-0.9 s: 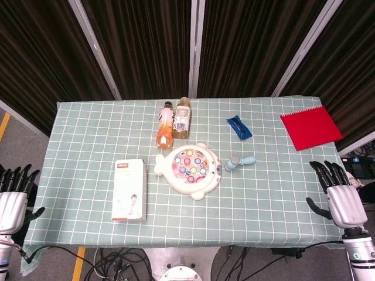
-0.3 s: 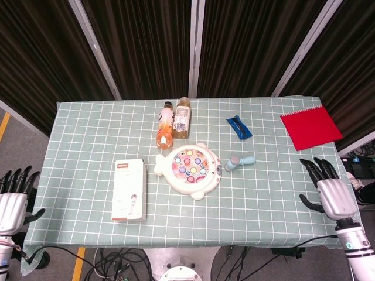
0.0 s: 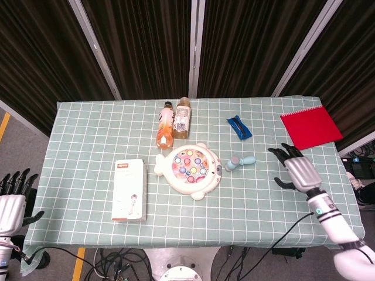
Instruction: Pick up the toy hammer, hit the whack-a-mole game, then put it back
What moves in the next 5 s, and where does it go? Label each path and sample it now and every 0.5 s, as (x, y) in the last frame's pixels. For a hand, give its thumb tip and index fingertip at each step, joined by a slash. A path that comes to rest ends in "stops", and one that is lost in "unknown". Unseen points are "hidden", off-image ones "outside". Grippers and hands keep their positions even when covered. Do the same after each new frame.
light blue toy hammer: (239, 162) (239, 162) (239, 162) (239, 162) (239, 159) (228, 161) (216, 162) (205, 163) (199, 160) (190, 163) (221, 152)
left robot hand: (44, 211)/(38, 174) (44, 211)/(39, 174) (46, 210)/(40, 173) (44, 210)/(39, 174) (43, 211)/(38, 174) (43, 212)/(37, 175) (42, 213)/(36, 176) (42, 213)/(35, 176) (40, 214)/(33, 177) (40, 215)/(32, 179) (43, 214)/(36, 177)
right robot hand: (275, 178)/(268, 149) (243, 168)/(236, 152) (238, 165)/(233, 155) (237, 164)/(234, 155) (237, 162)/(234, 152) (227, 164)/(222, 155) (216, 165)/(210, 155) (204, 166)/(197, 156) (199, 163)/(192, 153) (190, 166)/(181, 156) (220, 155)/(216, 145)

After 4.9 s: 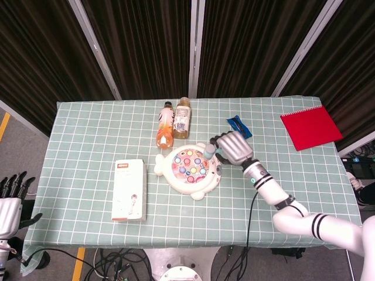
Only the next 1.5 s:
light blue toy hammer: (217, 151) (238, 157) (242, 162) (242, 163)
right robot hand: (216, 154)/(212, 143) (237, 160)/(234, 150) (241, 166)/(236, 155) (241, 170)/(233, 150)

